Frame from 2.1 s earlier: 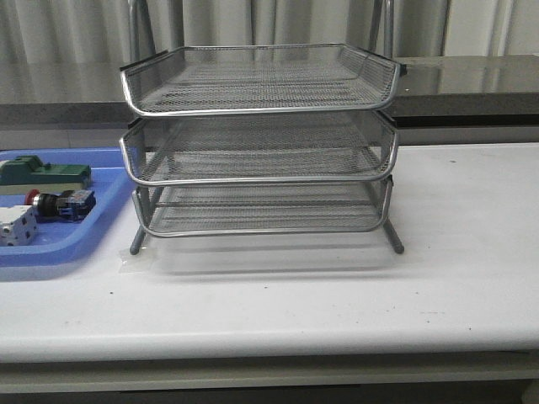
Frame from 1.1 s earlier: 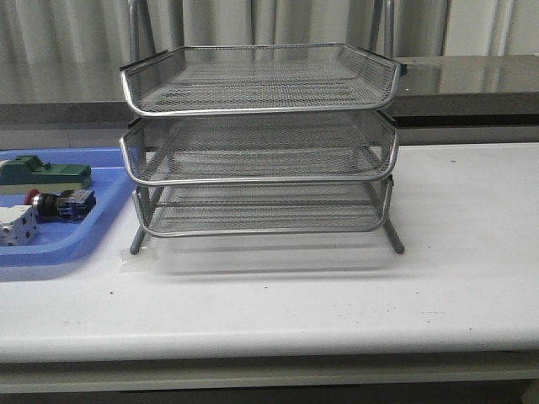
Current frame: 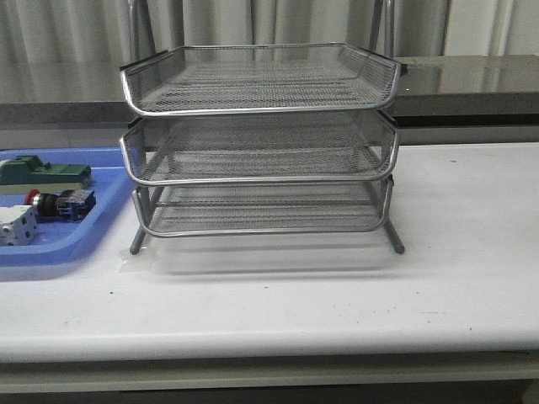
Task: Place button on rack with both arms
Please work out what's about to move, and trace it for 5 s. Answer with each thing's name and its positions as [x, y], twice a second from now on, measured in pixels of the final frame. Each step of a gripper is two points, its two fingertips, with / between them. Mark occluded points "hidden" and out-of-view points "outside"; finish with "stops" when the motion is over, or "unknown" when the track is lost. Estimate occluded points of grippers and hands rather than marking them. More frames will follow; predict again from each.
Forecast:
silver mesh sliding tray: [259, 148] [259, 148] [259, 148] [259, 148] [259, 148] [259, 148] [258, 147] [254, 156] [253, 183] [255, 191] [255, 192]
robot's right gripper: outside outside [437, 109]/[486, 146] [381, 156]/[423, 190] [346, 164]/[380, 199] [324, 166]/[354, 199] [329, 169]/[348, 190] [330, 199]/[347, 220] [355, 251]/[375, 275] [353, 248]/[393, 290] [394, 296]/[449, 331]

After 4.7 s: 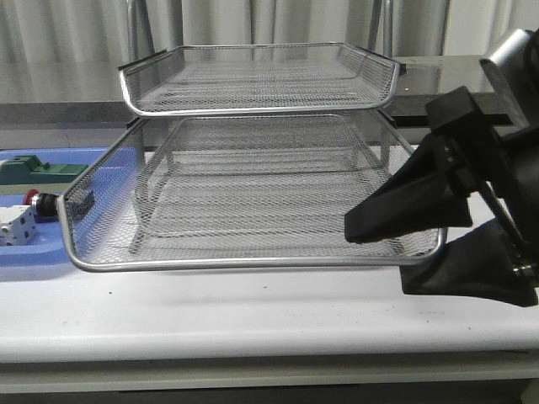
robot's right gripper: [350, 237]/[394, 283] [457, 274]/[516, 296] outside outside outside stops

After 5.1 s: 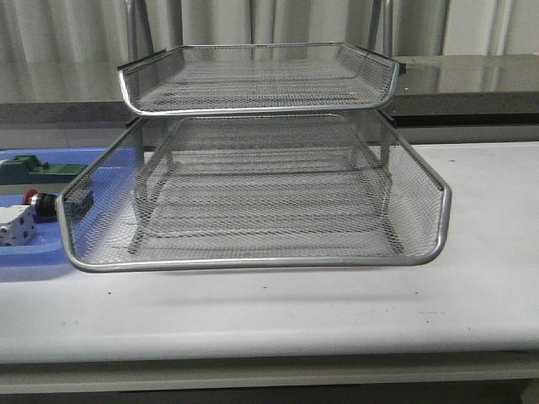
red push button switch: [61, 205] [61, 205] [61, 205] [61, 205] [61, 205] [61, 205] [60, 205] [56, 191] [32, 111] hidden hidden
robot's left gripper: outside outside [12, 136]/[35, 151] [63, 164]/[70, 186] [64, 180]/[70, 205] [71, 204]/[76, 228] [73, 212]/[77, 229] [72, 209]/[75, 223] [54, 114]/[61, 126] outside outside

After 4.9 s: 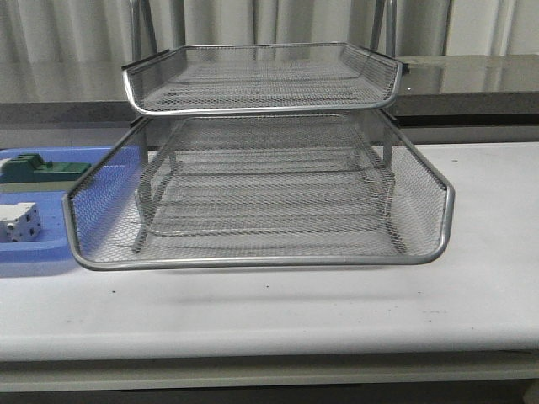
red push button switch: hidden [160, 12] [230, 148] [246, 179] [252, 191] stops
robot's left gripper: outside [201, 18]/[206, 25] [259, 151]/[269, 163] [262, 158]/[280, 179] [281, 110]/[305, 121] outside outside outside outside outside outside

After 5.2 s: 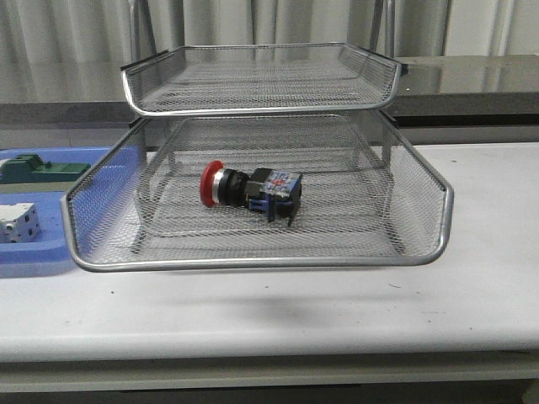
red push button switch: [252, 191] [252, 191] [252, 191] [252, 191] [252, 191] [252, 190] [255, 177] [257, 149] [256, 135] stops
silver mesh sliding tray: [255, 192] [255, 192] [255, 192] [255, 192] [255, 192] [256, 191] [258, 180] [259, 155] [259, 142] stops
robot's right gripper: outside outside outside [418, 321]/[418, 321] [328, 341]/[328, 341] [306, 319]/[306, 319] [288, 278]/[288, 278] [315, 228]/[315, 228] [306, 190]/[306, 190] [303, 161]/[303, 161] [370, 114]/[370, 114]

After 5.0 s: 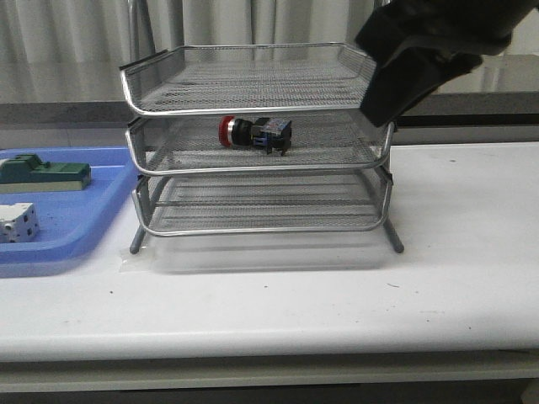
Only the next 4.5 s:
robot's right gripper: [370, 114]/[370, 114] [491, 44]/[491, 44] outside outside outside outside outside outside outside outside

